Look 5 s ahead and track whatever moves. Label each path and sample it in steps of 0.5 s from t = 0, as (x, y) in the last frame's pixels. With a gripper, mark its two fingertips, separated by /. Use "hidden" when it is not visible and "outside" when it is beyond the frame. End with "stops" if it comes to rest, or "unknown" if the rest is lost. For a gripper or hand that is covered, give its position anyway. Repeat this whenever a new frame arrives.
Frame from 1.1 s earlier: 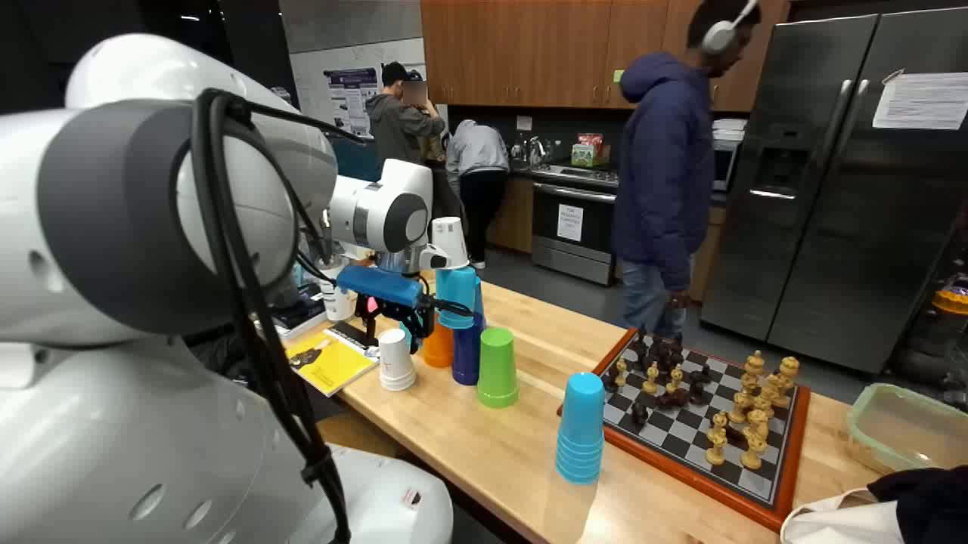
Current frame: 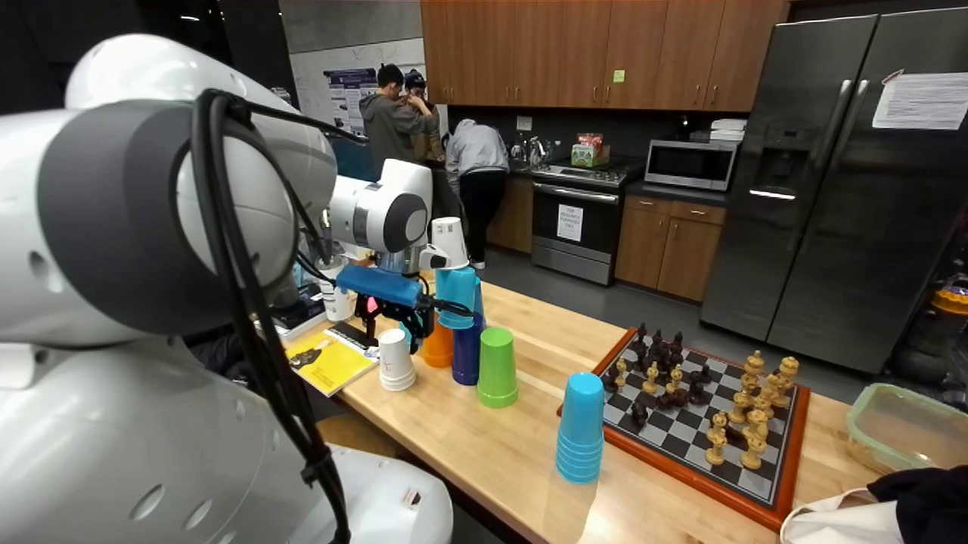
white cup: (449, 243) (449, 251) (448, 260) (435, 310) (423, 361) stops
robot gripper: (371, 337)/(413, 352) (376, 337)/(418, 352) (381, 337)/(423, 352) (382, 338)/(425, 354) (381, 342)/(424, 359) (382, 343)/(424, 360) (386, 332)/(429, 350) (392, 319)/(435, 336) (398, 309)/(439, 324) (406, 302)/(446, 314) (408, 296)/(448, 307)

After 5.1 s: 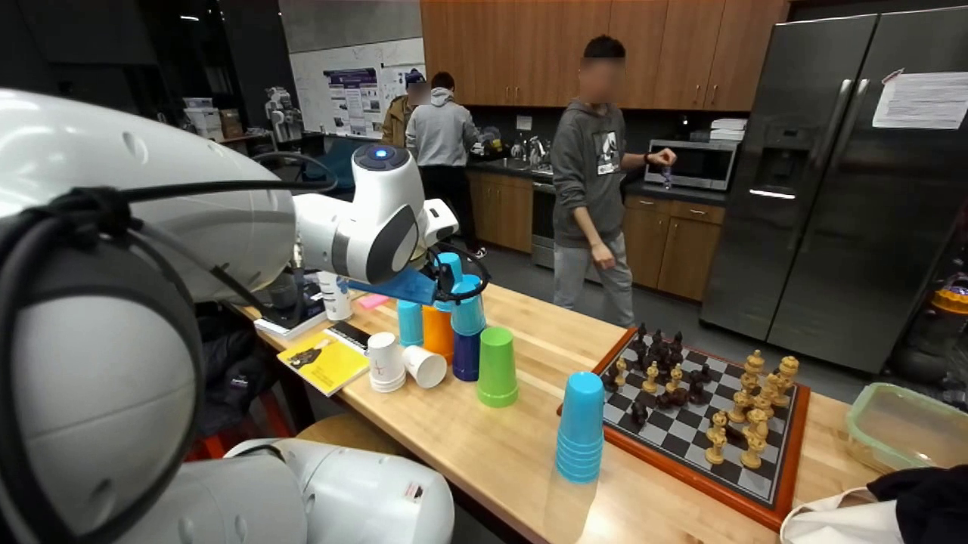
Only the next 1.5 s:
robot gripper: (408, 295)/(448, 305) (417, 288)/(456, 299) (426, 282)/(464, 293) (434, 277)/(472, 287)

